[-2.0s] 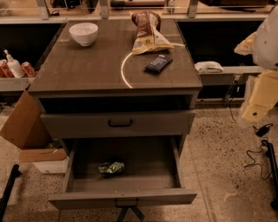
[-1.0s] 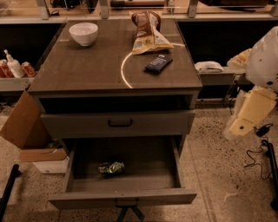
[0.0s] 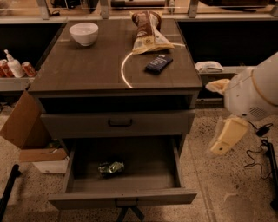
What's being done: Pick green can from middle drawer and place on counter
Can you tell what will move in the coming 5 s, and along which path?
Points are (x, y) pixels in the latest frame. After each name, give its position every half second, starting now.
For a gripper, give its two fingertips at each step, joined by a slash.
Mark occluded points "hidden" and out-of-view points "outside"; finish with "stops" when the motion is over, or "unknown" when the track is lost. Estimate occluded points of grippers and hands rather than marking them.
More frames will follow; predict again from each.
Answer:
robot gripper: (206, 87)/(209, 155) (185, 109)/(192, 171) (172, 120)/(180, 178) (162, 127)/(172, 183) (146, 139)/(158, 190) (145, 139)/(155, 190) (139, 140)/(145, 187) (131, 143)/(131, 187) (130, 147)/(130, 191) (129, 152)/(128, 195) (127, 148)/(123, 190)

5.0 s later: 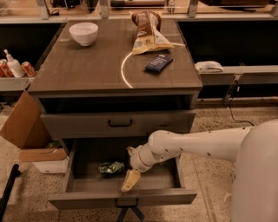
robot gripper: (127, 148)/(123, 190) (127, 145)/(122, 187) (126, 146)/(120, 187) (125, 148)/(118, 189) (125, 149)/(117, 188) (123, 149)/(115, 186) (116, 148)/(112, 185) (114, 150)/(111, 187) (109, 157)/(108, 184) (108, 161)/(107, 180) (109, 160)/(108, 178)

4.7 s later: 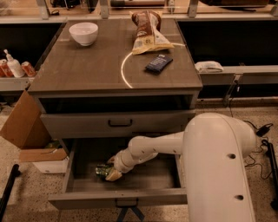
green can: (108, 170) (110, 168) (113, 166) (117, 164) (121, 162) (128, 160) (136, 159) (143, 149) (149, 134) (153, 123) (152, 119)
robot gripper: (108, 162)/(106, 179) (109, 159)/(109, 177) (112, 157)/(112, 175) (115, 155)/(117, 173) (119, 152)/(121, 172) (127, 150)/(128, 171) (135, 148)/(136, 171) (141, 138)/(144, 161) (146, 122)/(151, 146) (149, 111)/(156, 135) (148, 107)/(155, 131)

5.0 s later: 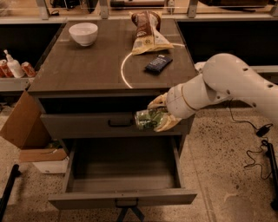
green can: (152, 119) (158, 102) (159, 93) (158, 84) (155, 74) (151, 70) (148, 70) (146, 70) (145, 70) (145, 68) (143, 65)
robot gripper: (148, 107)/(155, 131) (154, 90)/(162, 115) (155, 80)/(163, 106) (153, 72)/(161, 97) (150, 62)/(159, 86) (147, 57)/(156, 81) (144, 58)/(152, 81) (142, 59)/(148, 81) (142, 58)/(147, 80) (140, 56)/(146, 78) (133, 52)/(144, 75)

